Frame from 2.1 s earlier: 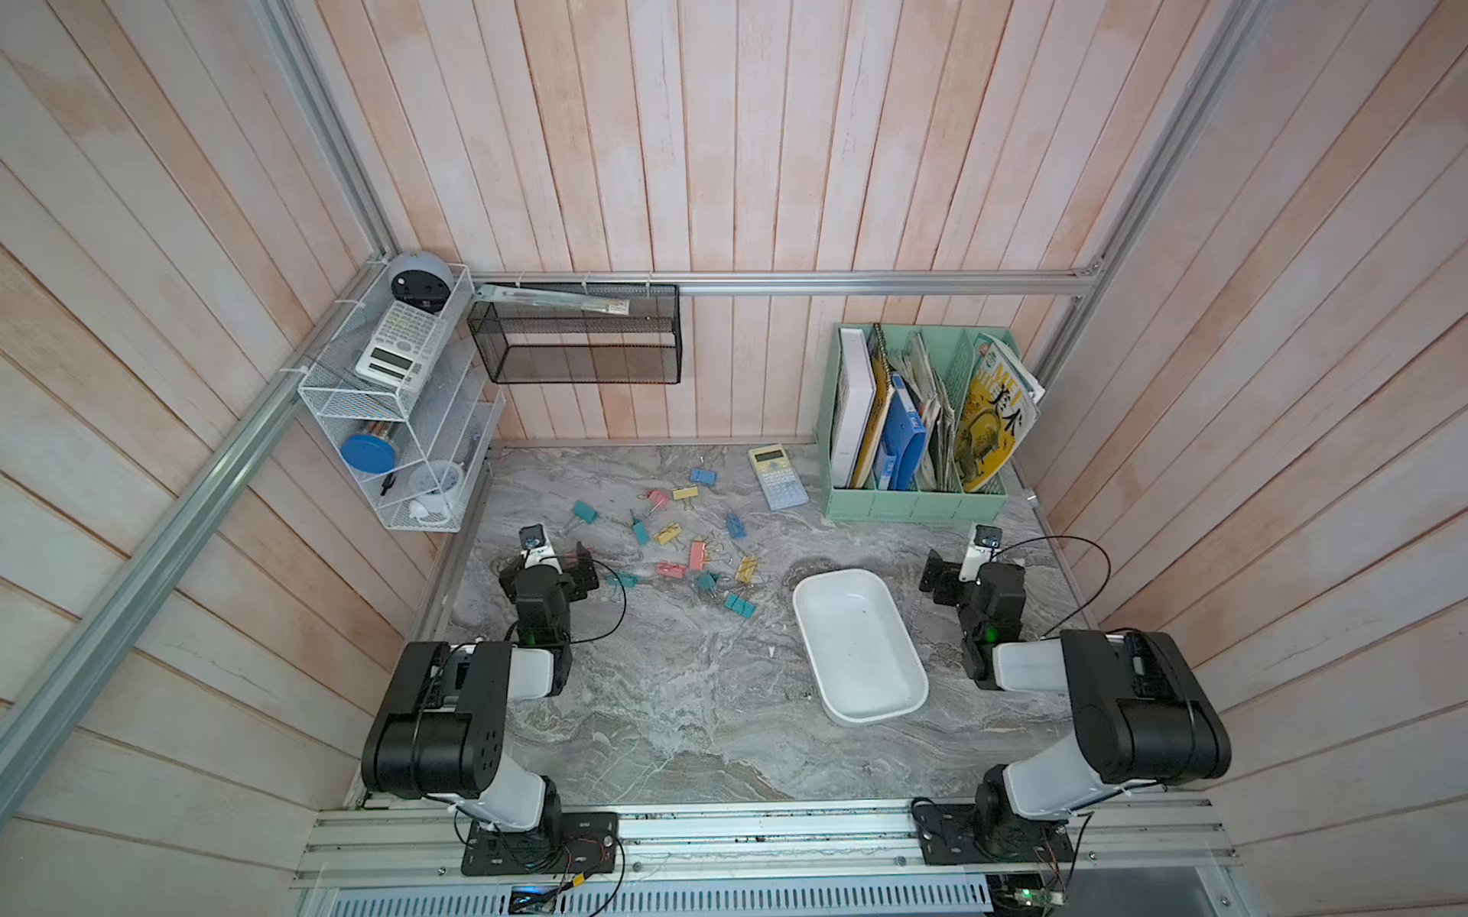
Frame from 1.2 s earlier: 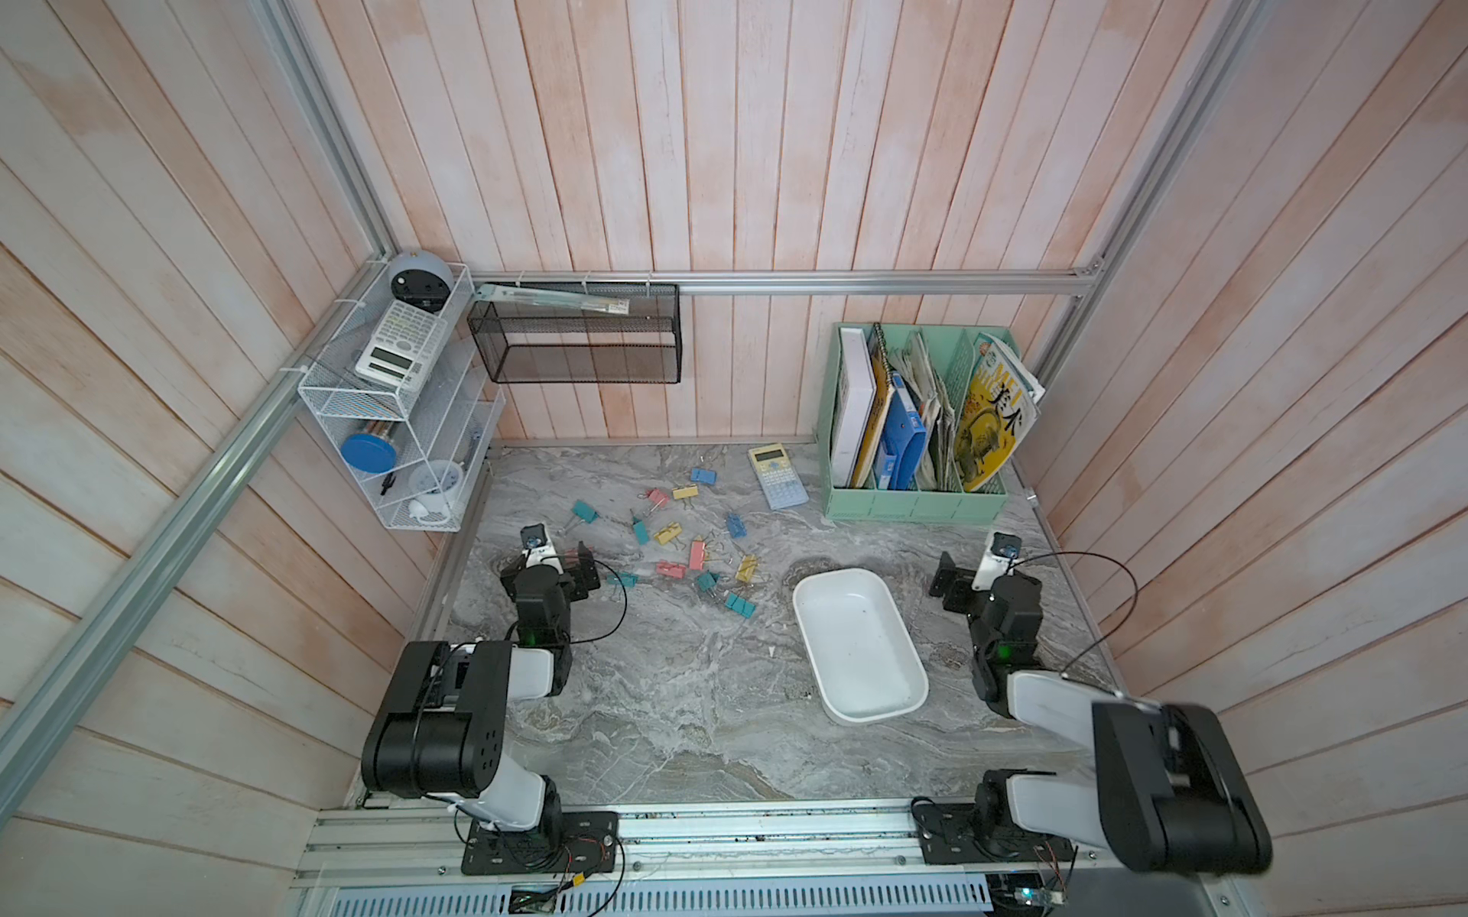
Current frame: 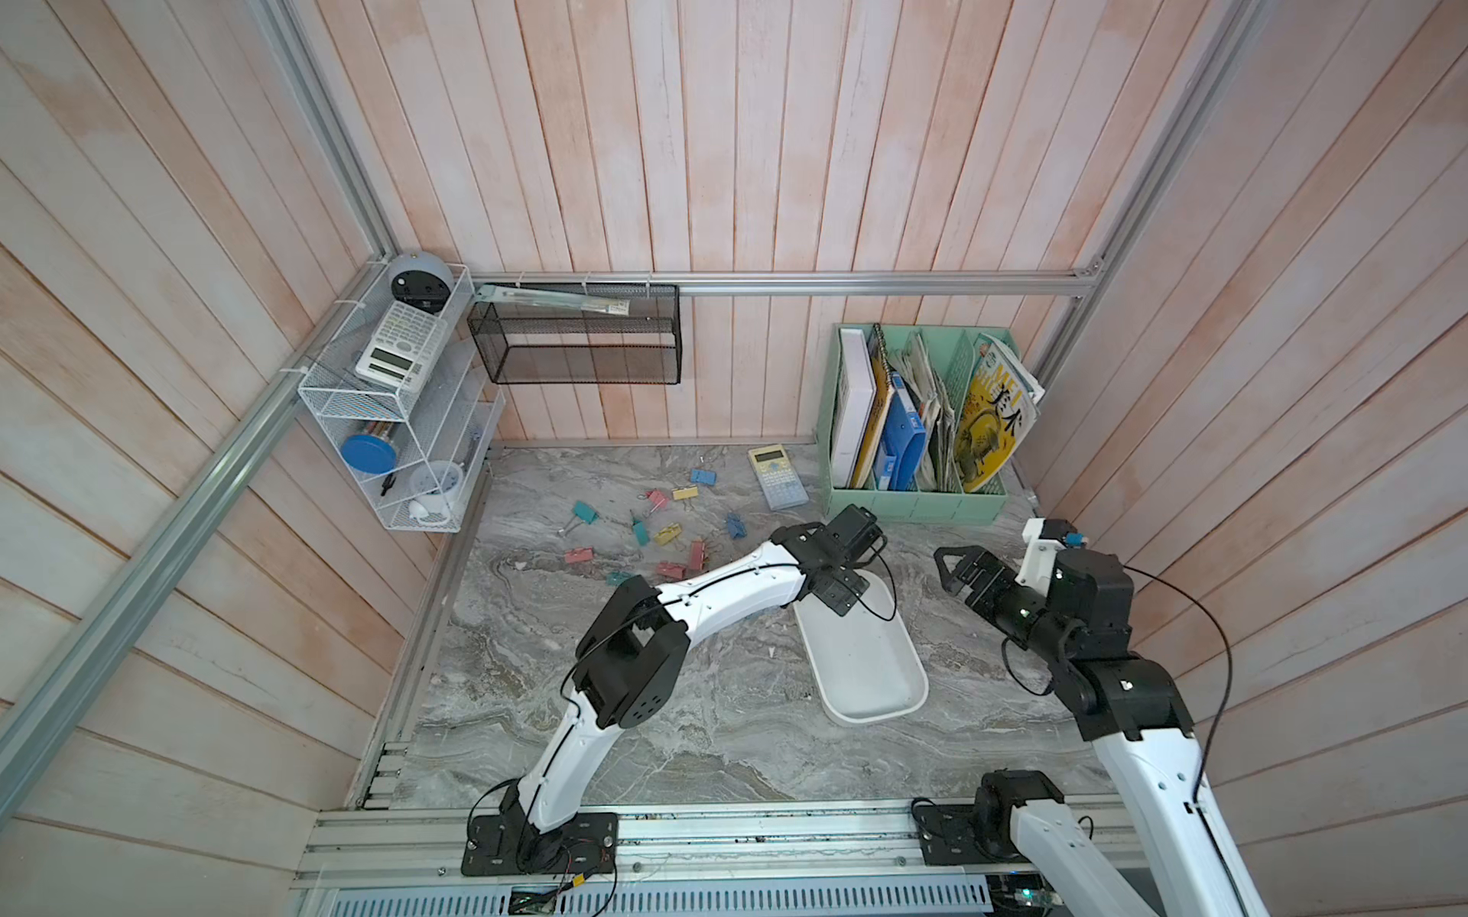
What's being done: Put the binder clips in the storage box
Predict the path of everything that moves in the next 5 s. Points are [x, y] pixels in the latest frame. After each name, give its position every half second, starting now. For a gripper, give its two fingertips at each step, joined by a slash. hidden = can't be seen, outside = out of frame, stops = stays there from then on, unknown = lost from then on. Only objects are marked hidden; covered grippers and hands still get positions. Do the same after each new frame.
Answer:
white storage box: [860, 646] [861, 647] [862, 644] [847, 634] [772, 675] [755, 683] stops
teal binder clip: hidden [739, 605] [739, 605] hidden [739, 605] [739, 605] [740, 603] [743, 601] [748, 596] [730, 624] [713, 651]
robot's left gripper: [803, 551]/[846, 587] [818, 541]/[850, 568] [831, 574]/[846, 584] [778, 610]/[782, 611] [682, 690]/[687, 690] [647, 649]/[680, 642] [606, 590]/[666, 577] [620, 605]/[679, 597] [612, 599]/[672, 590] [596, 594]/[657, 581] [601, 595]/[660, 582]
robot's right gripper: [938, 551]/[978, 582] [946, 555]/[989, 587] [937, 556]/[979, 589] [928, 552]/[969, 585] [858, 565]/[903, 590] [800, 542]/[839, 550] [733, 597]/[758, 589] [739, 584]/[749, 582] [743, 573]/[744, 573] [739, 607]/[741, 608] [719, 659]/[721, 660]

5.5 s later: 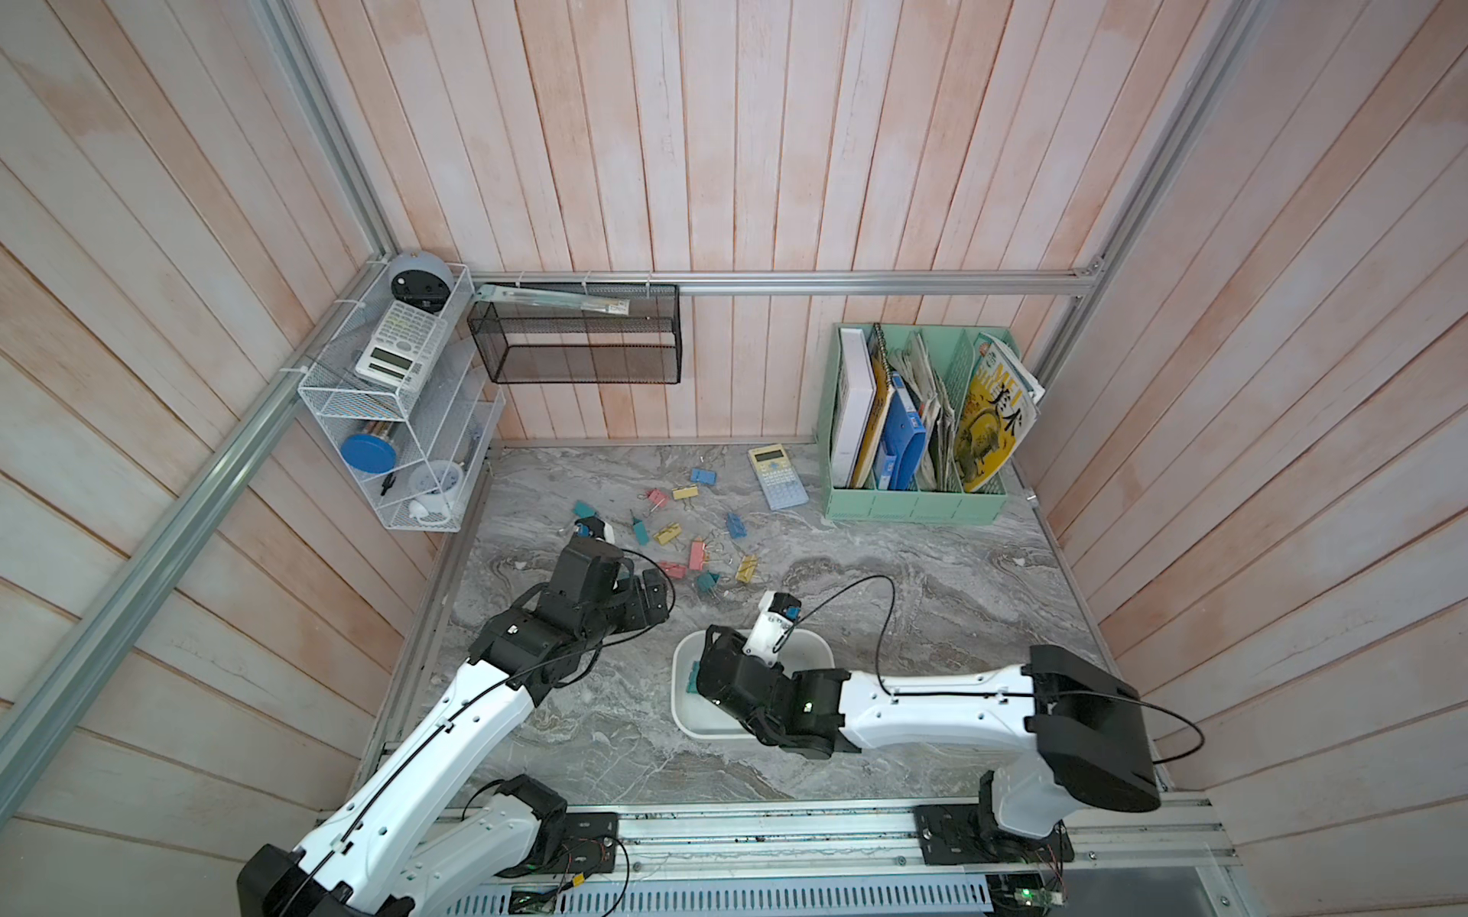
pink binder clip: [670, 571] [670, 571] [670, 571] hidden hidden [670, 569] [670, 569] hidden hidden [681, 557] [716, 643]
robot's left gripper: [604, 597]/[664, 586] [568, 575]/[627, 548] [565, 585]/[627, 562] [562, 586]/[625, 565] [557, 583]/[622, 564] [574, 570]/[636, 553] [570, 578]/[631, 556] [563, 583]/[626, 561] stops
robot's right gripper: [709, 628]/[727, 638] [689, 529]/[699, 553] [662, 559]/[670, 589] [652, 561]/[652, 562] [657, 543]/[658, 545] [722, 583]/[724, 583] [669, 583]/[687, 600] [646, 558]/[660, 587] [655, 566]/[658, 573] [664, 568]/[665, 570] [740, 687]/[742, 688]

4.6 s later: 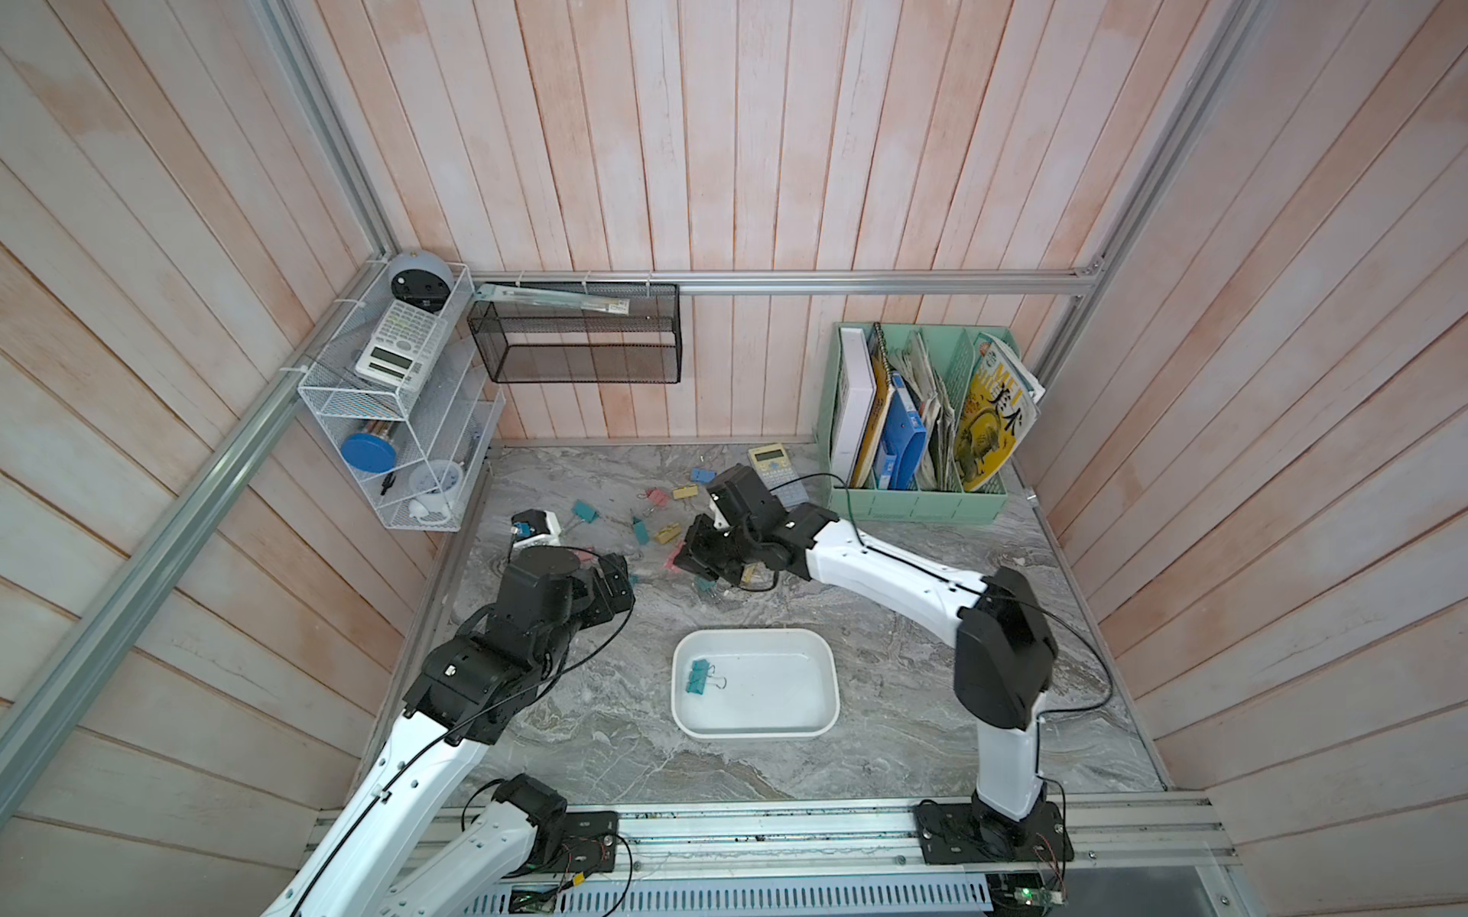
teal binder clip: [700, 676] [700, 682] [698, 701] stops
pink binder clip: [681, 557] [718, 670] [716, 718] [710, 699] [709, 676] stops
teal binder clip: hidden hidden hidden hidden hidden [626, 580] [628, 575] [654, 558] [697, 653] [695, 666] [697, 673]
robot's left gripper: [560, 583]/[624, 562] [566, 587]/[629, 569] [572, 594]/[636, 576] [572, 595]/[633, 574] [567, 594]/[616, 580] [597, 585]/[634, 555] [621, 565]/[621, 565] [643, 542]/[643, 542] [712, 646]/[712, 646] [709, 651]/[709, 651] [695, 631]/[717, 641]
robot's right gripper: [673, 564]/[675, 565] [740, 718]/[743, 718] [719, 733]/[721, 733] [724, 684]/[726, 684] [706, 658]/[728, 658] [746, 601]/[782, 611] [764, 593]/[798, 607] [794, 544]/[835, 572] [857, 556]/[893, 598] [896, 582]/[930, 628] [862, 569]/[904, 609]

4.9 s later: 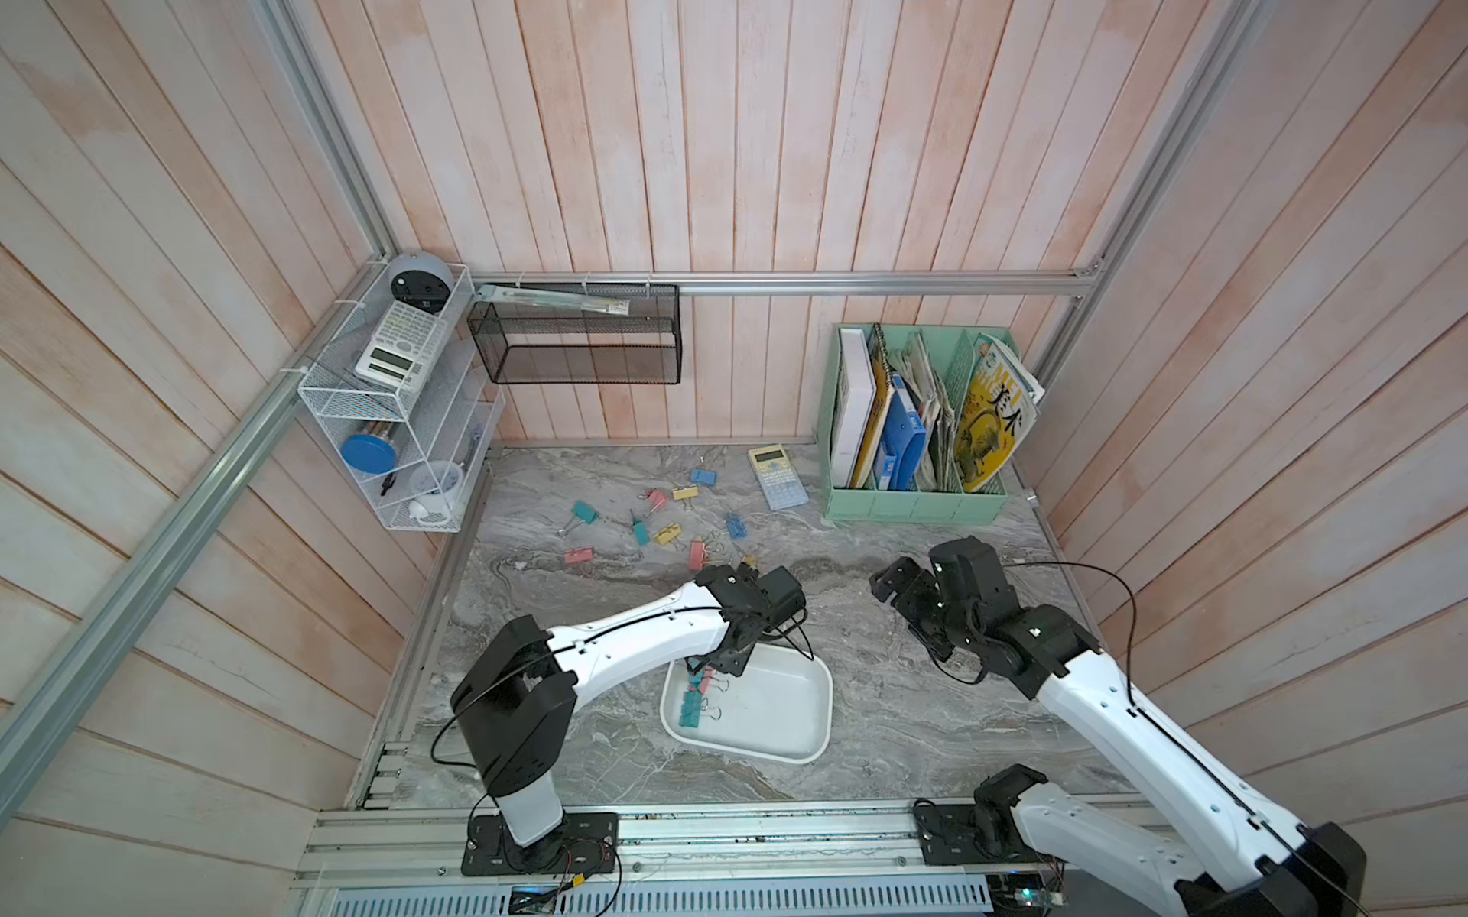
yellow binder clip: [748, 569] [748, 569] [748, 569] [748, 569] [754, 571] [760, 619] [752, 681] [726, 677] stops
robot's left gripper: [697, 641]/[713, 650] [604, 553]/[675, 554] [595, 582]/[664, 582] [605, 582]/[673, 582] [608, 586]/[675, 584] [612, 582]/[678, 577] [597, 582]/[661, 567] stops
robot's right gripper: [872, 577]/[913, 619] [766, 532]/[814, 557] [727, 543]/[762, 570] [750, 540]/[770, 561] [751, 561]/[752, 562] [782, 575]/[784, 576] [749, 681]/[751, 682] [731, 666]/[733, 666] [740, 648]/[758, 656] [734, 521]/[754, 531] [708, 498]/[736, 500]

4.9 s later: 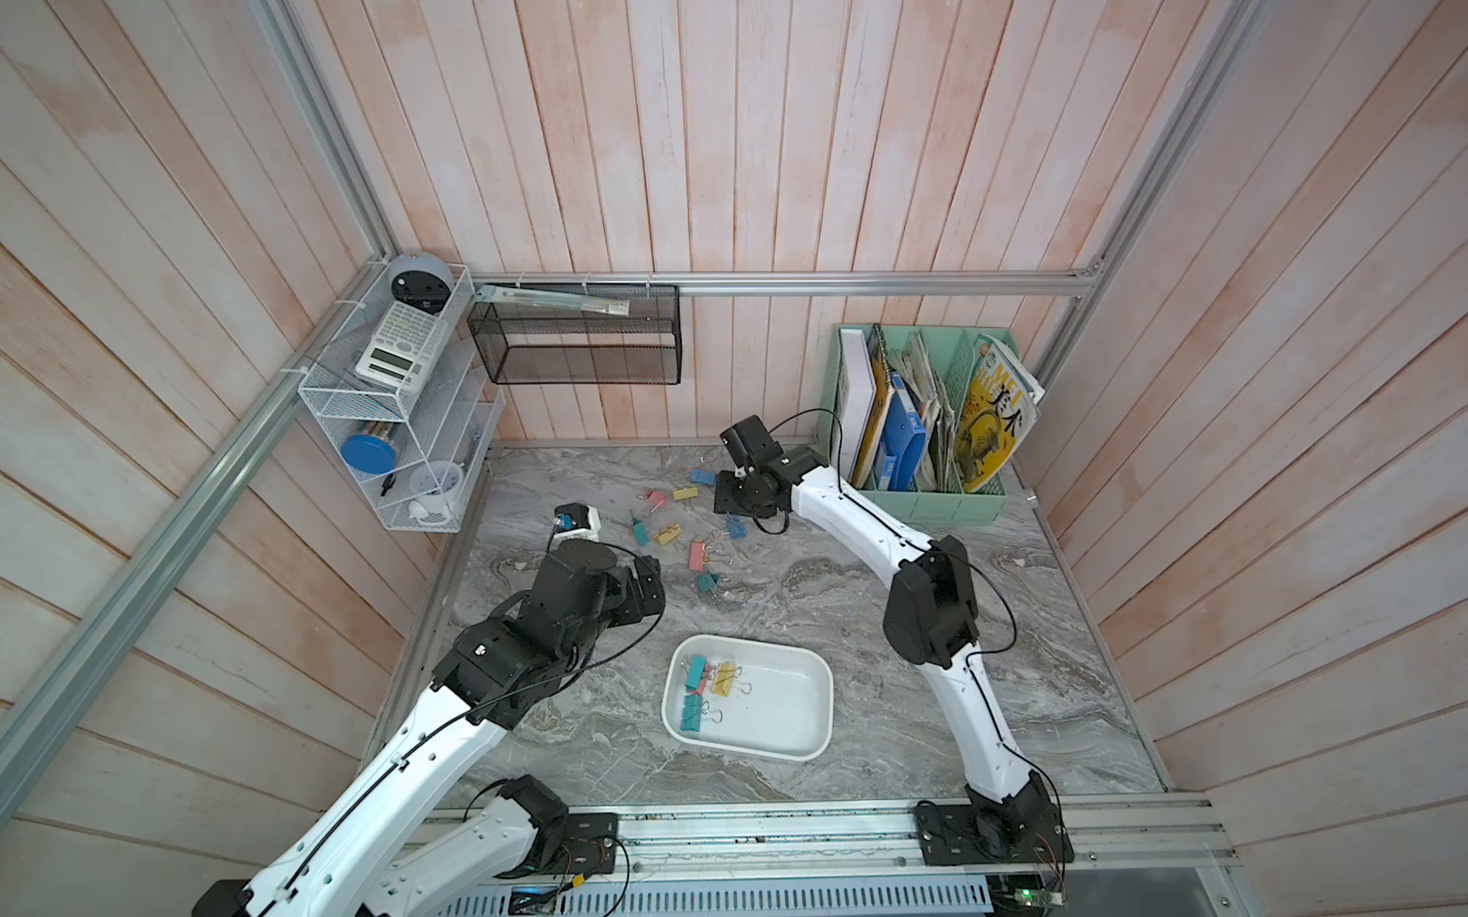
blue binder clip: [734, 525] hidden hidden [739, 530] [744, 530] [748, 536] [733, 650] [723, 667] stops
robot's left gripper: [593, 577]/[658, 565] [589, 581]/[654, 569] [588, 583]/[654, 572] [585, 586]/[651, 575] [584, 584]/[651, 576] [590, 578]/[655, 568] [610, 573]/[673, 564] [619, 576]/[682, 568] [606, 565]/[661, 544] [612, 527]/[640, 513] [628, 532]/[648, 524]
robot's right gripper: [712, 502]/[738, 505] [710, 524]/[734, 522] [712, 522]/[739, 517] [719, 514]/[725, 513] [736, 513]/[737, 513] [756, 513]/[758, 513] [753, 642]/[754, 643] [741, 651]/[742, 652] [762, 620]/[774, 638] [807, 570]/[838, 594] [833, 563]/[868, 591]

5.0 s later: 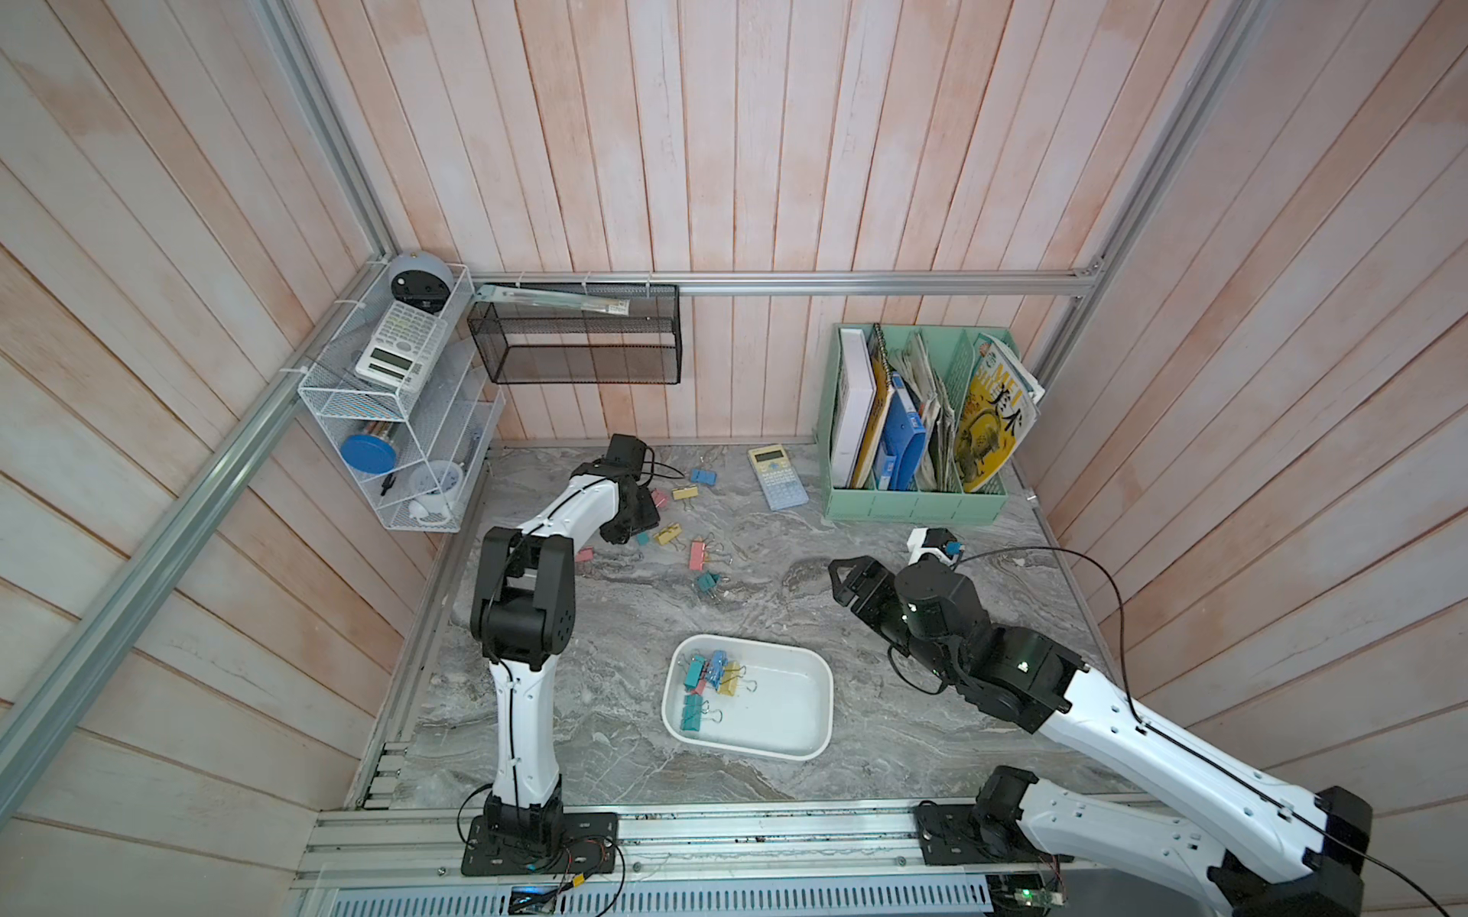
teal binder clip: [640, 536] [633, 541] [692, 526] [782, 495] [801, 492] [803, 511] [803, 531] [779, 645] [773, 690] [759, 692] [755, 692]
robot's left gripper: [627, 531]/[648, 522] [626, 536]/[634, 533] [723, 533]/[730, 530] [794, 488]/[794, 482] [794, 485]/[793, 478] [792, 506]/[792, 500] [800, 531]/[803, 516] [690, 520]/[740, 508] [654, 553]/[710, 540] stops
robot's right gripper: [832, 564]/[866, 592] [820, 538]/[853, 569] [800, 508]/[823, 533] [807, 463]/[804, 493] [815, 458]/[815, 459] [831, 468]/[822, 495] [810, 489]/[810, 492] [807, 608]/[808, 610] [804, 667]/[806, 669] [787, 669]/[792, 675] [785, 614]/[811, 657]

